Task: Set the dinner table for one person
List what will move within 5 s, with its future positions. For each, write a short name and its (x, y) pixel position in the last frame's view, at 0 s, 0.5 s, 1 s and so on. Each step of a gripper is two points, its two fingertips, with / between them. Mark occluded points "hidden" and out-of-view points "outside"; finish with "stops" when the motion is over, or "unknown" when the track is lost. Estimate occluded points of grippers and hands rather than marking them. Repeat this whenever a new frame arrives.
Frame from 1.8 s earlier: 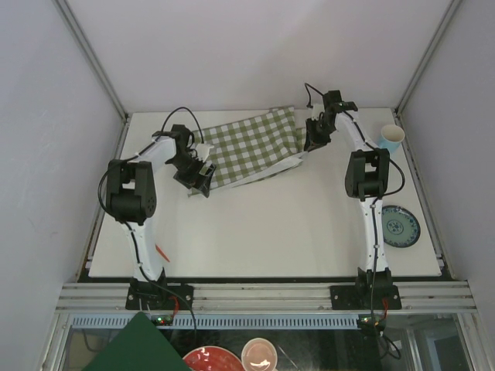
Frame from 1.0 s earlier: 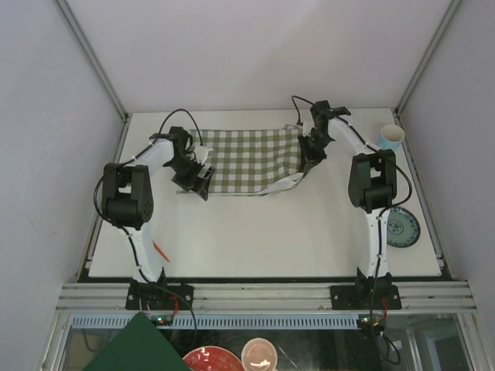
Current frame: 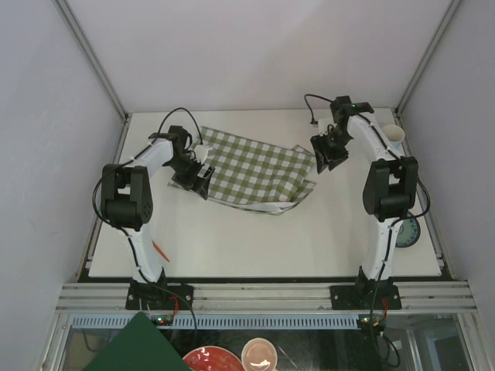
green checkered cloth: (244, 171) (244, 171) (244, 171) (243, 171) (239, 172) (237, 172) (235, 173) stops
robot's right gripper: (319, 172)/(328, 170) (323, 162)/(331, 160) (318, 153)/(327, 151) (315, 159)/(323, 158) (310, 160)/(315, 160) (308, 165)/(316, 165) (310, 165)/(310, 165) (304, 146)/(304, 146) (309, 153)/(316, 156) (310, 158)/(317, 160) (304, 157)/(312, 159)

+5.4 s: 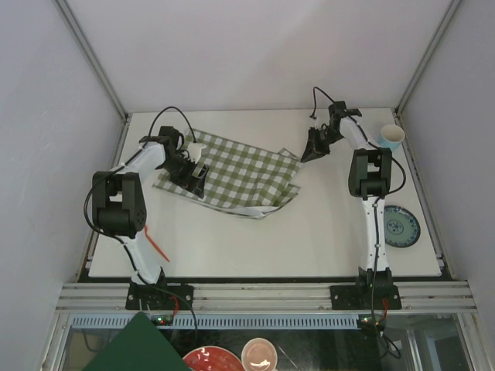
green checkered cloth: (228, 175) (249, 168) (270, 161) (253, 166) (249, 166) (249, 166) (249, 166) (252, 168) stops
robot's right gripper: (301, 161)/(302, 161) (297, 152)/(297, 152) (281, 131)/(281, 131) (288, 151)/(288, 151) (284, 155)/(288, 155) (270, 168)/(276, 166) (263, 161)/(263, 161) (268, 175)/(268, 175) (293, 156)/(293, 156) (274, 191)/(278, 184) (272, 199)/(277, 188)

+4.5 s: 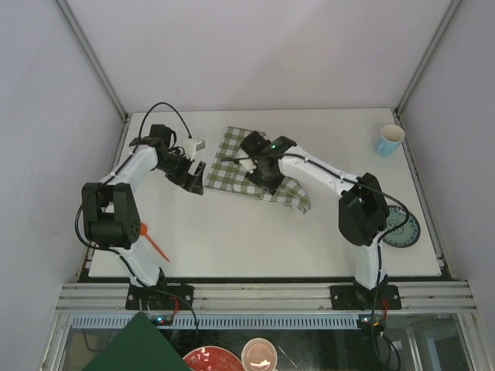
green checkered cloth: (255, 169) (255, 169) (255, 169) (255, 169) (255, 169) (277, 167) (287, 170) (291, 171) stops
robot's left gripper: (187, 183)/(203, 192) (187, 183)/(202, 192) (187, 183)/(202, 192) (166, 182)/(184, 189) (152, 178)/(171, 186) (154, 180)/(173, 188) (193, 173)/(204, 184) (215, 150)/(226, 157) (223, 152)/(241, 156) (235, 160)/(253, 164) (242, 162)/(259, 166)
robot's right gripper: (274, 191)/(279, 183) (272, 199)/(277, 188) (265, 206)/(269, 194) (274, 198)/(274, 196) (284, 175)/(284, 175) (334, 164)/(334, 164) (340, 166)/(340, 166) (333, 163)/(333, 163) stops

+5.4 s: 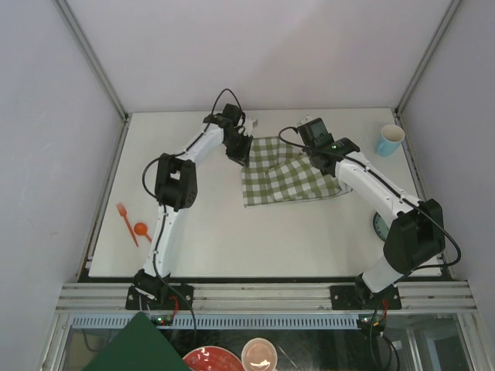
green checkered cloth: (292, 171) (288, 171) (280, 170) (271, 169) (262, 172) (253, 176) (249, 179) (249, 180) (250, 181) (246, 181) (231, 179)
robot's left gripper: (246, 166)/(249, 166) (246, 167)/(246, 167) (217, 175)/(217, 175) (205, 185)/(205, 185) (198, 189)/(198, 189) (177, 183)/(192, 188) (166, 164)/(184, 167) (171, 168)/(188, 170) (176, 180)/(187, 182) (178, 176)/(178, 176) (165, 154)/(165, 154)
robot's right gripper: (333, 159)/(333, 159) (336, 156)/(336, 156) (357, 149)/(357, 149) (362, 160)/(362, 160) (354, 168)/(376, 154) (347, 167)/(369, 152) (345, 165)/(368, 149) (344, 162)/(368, 146) (343, 161)/(363, 147) stops

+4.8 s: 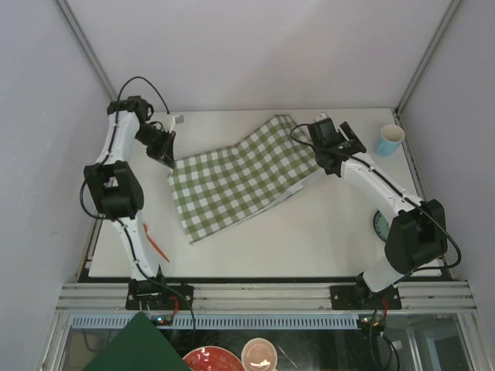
green checkered cloth: (243, 180) (205, 177) (202, 177) stops
robot's left gripper: (175, 167)/(175, 167) (158, 157)/(158, 157) (155, 165)/(163, 166) (143, 161)/(166, 164) (145, 166)/(168, 170) (138, 161)/(162, 169) (123, 159)/(149, 169) (131, 159)/(156, 170) (137, 160)/(162, 170) (140, 167)/(164, 177) (138, 168)/(162, 178)
robot's right gripper: (343, 161)/(361, 148) (342, 163)/(358, 151) (337, 166)/(354, 152) (318, 169)/(334, 154) (290, 151)/(307, 144) (290, 162)/(290, 162) (286, 167)/(286, 167) (274, 171)/(274, 171) (271, 174)/(271, 174) (268, 175)/(278, 171) (271, 171)/(280, 167)

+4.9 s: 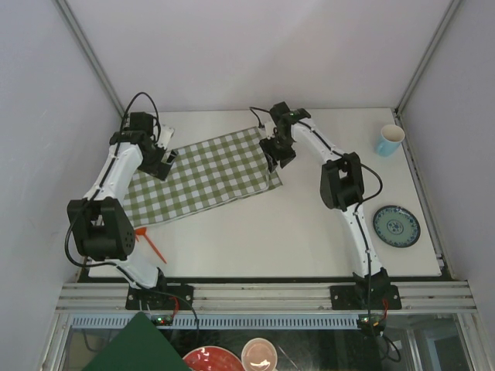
green checkered cloth: (199, 177) (199, 177) (199, 177) (199, 177) (199, 177) (199, 177) (199, 177) (199, 177) (202, 179) (214, 180) (235, 185)
orange plastic spoon: (151, 243) (151, 243) (151, 243) (151, 243) (151, 243) (151, 243) (151, 243) (151, 243) (150, 244) (145, 245) (137, 236)
robot's right gripper: (271, 172)/(281, 168) (267, 167)/(276, 164) (278, 169)/(287, 167) (281, 172)/(290, 172) (279, 173)/(288, 173) (273, 174)/(282, 175) (267, 182)/(267, 182) (270, 182)/(270, 182) (287, 178)/(287, 178) (300, 180)/(300, 180) (324, 188)/(325, 188)

